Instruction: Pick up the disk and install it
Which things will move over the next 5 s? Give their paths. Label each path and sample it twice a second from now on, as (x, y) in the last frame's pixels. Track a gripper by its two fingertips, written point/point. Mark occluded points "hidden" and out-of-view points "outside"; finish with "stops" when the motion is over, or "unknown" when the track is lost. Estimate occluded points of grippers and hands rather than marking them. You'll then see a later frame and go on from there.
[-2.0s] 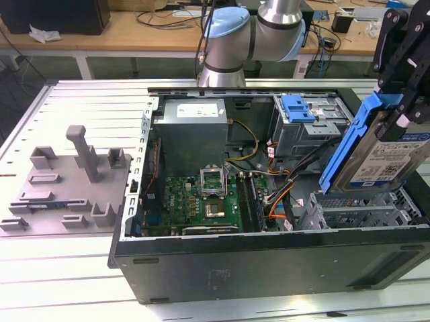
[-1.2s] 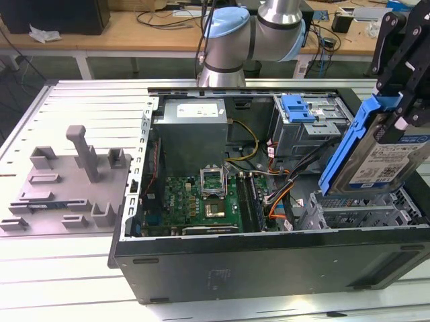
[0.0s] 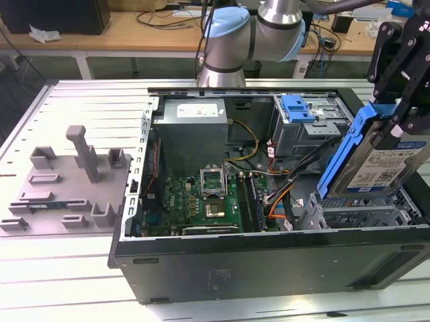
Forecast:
hard disk in blue caddy: (378, 154) (378, 155) (377, 156) (376, 158) (376, 158) (376, 160) (375, 161) (374, 162) (373, 163) (372, 165) (371, 167)
gripper: (370, 128)/(381, 145) (370, 129)/(381, 146) (370, 130)/(380, 147) (369, 132)/(380, 149) (369, 133)/(379, 150) (369, 134)/(379, 151) (368, 135)/(378, 152) (367, 136)/(377, 154) (366, 138)/(376, 155) (365, 140)/(375, 157) (364, 141)/(374, 159)

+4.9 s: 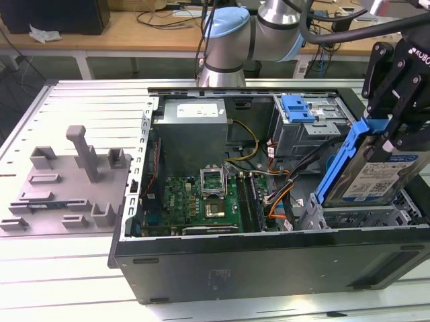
hard disk in blue caddy: (372, 166) (371, 168) (370, 169) (369, 171) (368, 172) (366, 174) (365, 176) (364, 177) (363, 179) (362, 181) (361, 182)
gripper: (365, 141)/(374, 158) (364, 143)/(373, 160) (363, 144)/(372, 161) (362, 146)/(371, 164) (360, 148)/(370, 165) (359, 151)/(368, 168) (358, 153)/(367, 170) (356, 156)/(365, 173) (355, 158)/(363, 175) (354, 159)/(362, 176) (353, 161)/(361, 178)

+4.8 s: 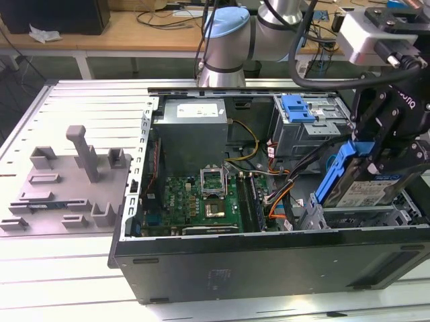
hard disk in blue caddy: (361, 182) (361, 183) (356, 190) (347, 207) (337, 223) stops

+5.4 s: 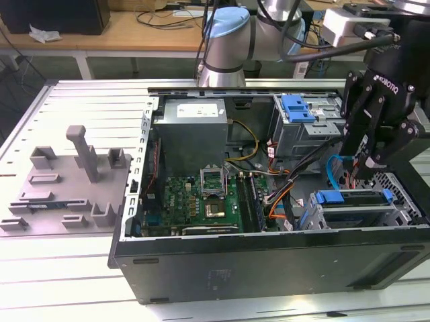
gripper: (347, 155)/(361, 176) (347, 152)/(361, 172) (346, 147)/(361, 166) (348, 143)/(363, 161) (356, 141)/(370, 158) (362, 140)/(376, 157) (370, 139)/(384, 155) (374, 137)/(388, 152) (377, 138)/(386, 148) stops

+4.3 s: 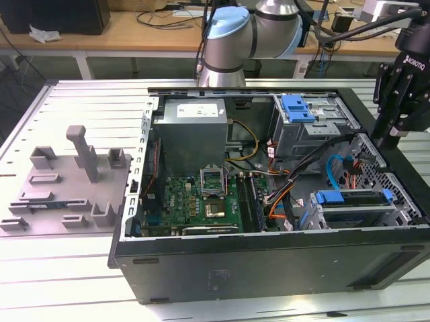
gripper: (379, 138)/(386, 148) (378, 138)/(385, 147) (377, 137)/(383, 147) (370, 131)/(376, 139) (372, 133)/(378, 140) (372, 135)/(378, 143) (371, 138)/(376, 144) (371, 139)/(376, 145) stops

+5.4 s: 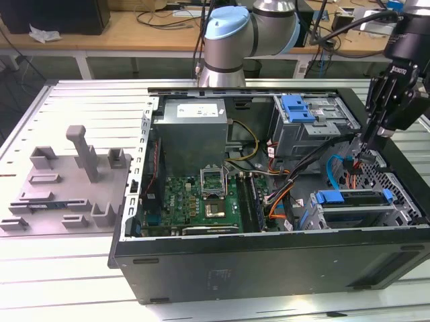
gripper: (369, 143)/(375, 149) (368, 145)/(374, 151) (367, 146)/(373, 153) (367, 147)/(373, 154) (366, 149)/(372, 155) (366, 150)/(372, 156) (365, 151)/(371, 158) (365, 151)/(370, 158) stops

